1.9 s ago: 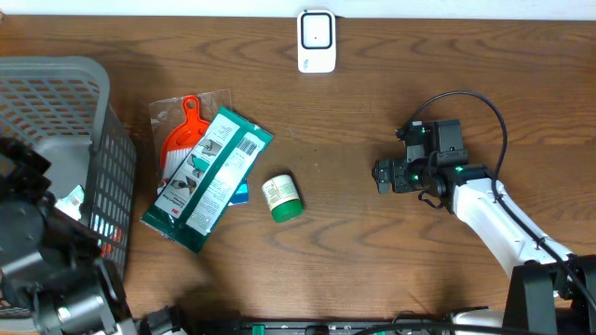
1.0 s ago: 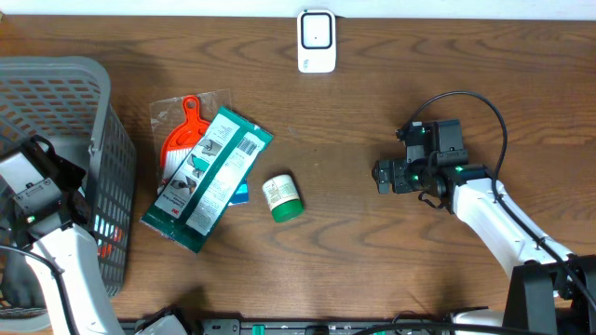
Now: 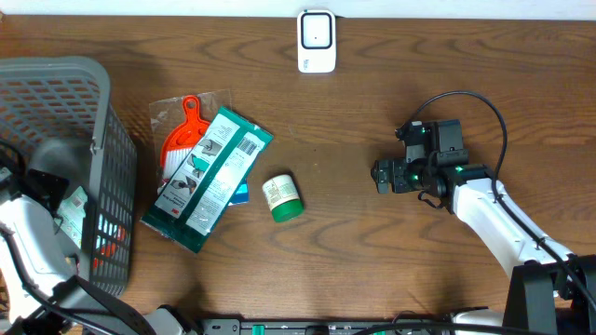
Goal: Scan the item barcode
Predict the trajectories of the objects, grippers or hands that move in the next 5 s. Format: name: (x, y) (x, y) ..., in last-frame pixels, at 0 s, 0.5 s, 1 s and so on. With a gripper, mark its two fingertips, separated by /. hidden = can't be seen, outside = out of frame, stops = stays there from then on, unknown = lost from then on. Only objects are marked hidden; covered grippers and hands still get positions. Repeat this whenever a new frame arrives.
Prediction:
mint green wipes packet: (68, 212) (68, 212) (68, 212) (68, 213) (65, 212) (52, 193) (38, 173) (21, 133) (47, 71) (159, 80) (222, 125)
robot's left gripper: (15, 220)/(39, 174) (39, 228)/(64, 187) (52, 222)/(79, 183) (64, 226)/(93, 190) (70, 217)/(86, 198) (72, 212)/(82, 200) (24, 179)/(36, 164) outside/(7, 104) (35, 48)/(59, 51) (179, 54)/(196, 52) (219, 114)/(234, 112)

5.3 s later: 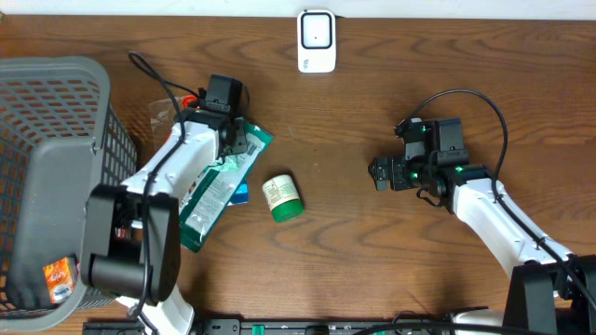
robot's left gripper: (219, 130)/(239, 128) (186, 85)/(229, 79) outside outside (0, 227)/(36, 182) (39, 245)/(78, 210) (23, 244)/(66, 211) outside/(30, 152) outside/(3, 115) outside/(7, 88) outside/(13, 87)
robot's right gripper: (370, 167)/(409, 162) (370, 167)/(409, 162) (369, 167)/(406, 161) (368, 167)/(406, 161) (368, 167)/(406, 161) (368, 167)/(406, 162) (368, 168)/(406, 162) (368, 169)/(406, 163) (369, 173)/(407, 168) (375, 179)/(414, 174) (376, 178)/(416, 176)

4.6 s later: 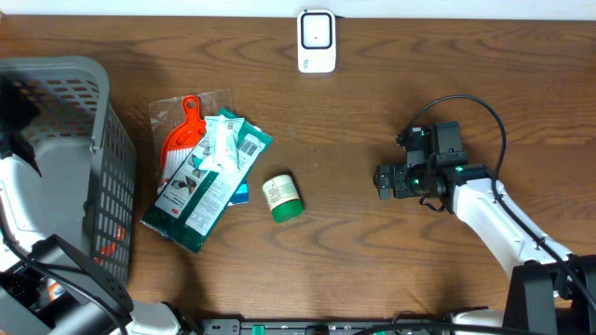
robot's left gripper: outside outside/(10, 87) outside/(37, 129) outside outside/(44, 188) (13, 243)/(59, 207) (30, 253)/(73, 220) (4, 268)/(51, 235) (14, 259)/(59, 226) (28, 264)/(71, 231) (40, 264)/(75, 238)

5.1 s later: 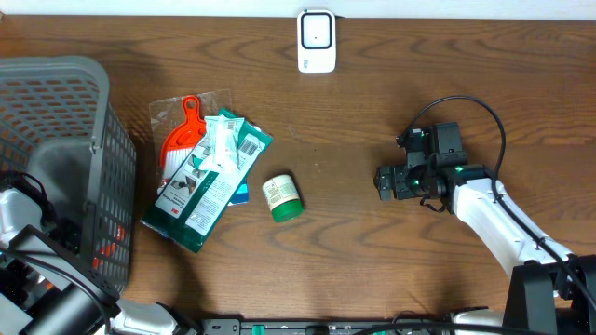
mint green wipes packet: (222, 143) (222, 143) (222, 143) (222, 143) (222, 143) (222, 144) (225, 147) (230, 153) stops
small orange pack: (61, 278) hidden hidden hidden hidden (160, 70) (205, 138) (192, 143) stops
robot's left gripper: (41, 264)/(74, 240) (51, 258)/(62, 250) (45, 230)/(52, 224) outside/(1, 123) outside (182, 47)/(193, 45) (217, 122)/(236, 116) (178, 41)/(222, 40) outside (3, 186)/(30, 136) (55, 199)/(74, 153)

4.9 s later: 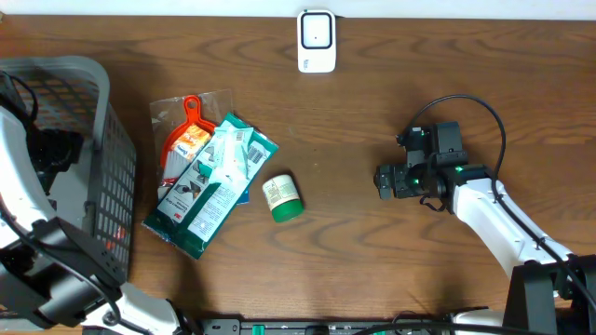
red stick sachet: (95, 250) (95, 250) hidden hidden hidden hidden (42, 173) (11, 156) (109, 92) (260, 136) (268, 181)
robot's left gripper: (51, 192)/(72, 146) (73, 219)/(83, 175) (99, 249)/(101, 207) (106, 252)/(102, 210) (103, 237)/(100, 215) (100, 226)/(99, 219) (60, 189)/(60, 186) outside (116, 77)/(118, 75) (263, 125)/(266, 124) (241, 156)/(245, 155)

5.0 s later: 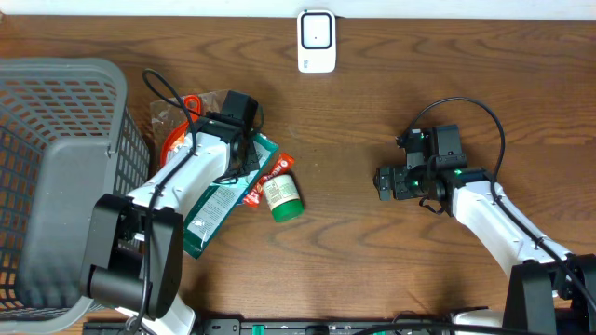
gray plastic basket: (72, 191) (72, 191) (72, 191) (72, 191) (69, 190) (58, 187) stops
robot's left gripper: (241, 156)/(245, 155) (232, 134)/(252, 130) (185, 153)/(230, 142) (194, 177)/(235, 159) (165, 169)/(200, 141) (136, 164)/(167, 132) (148, 163)/(179, 133) (153, 167)/(184, 139) stops
robot's right gripper: (376, 180)/(415, 175) (376, 179)/(414, 173) (357, 180)/(391, 175) (327, 202)/(359, 187) (321, 200)/(356, 176) (304, 207)/(337, 182) (296, 230)/(327, 203) (287, 245)/(315, 214) (281, 224)/(314, 196) (268, 228)/(301, 200) (268, 229)/(301, 201)

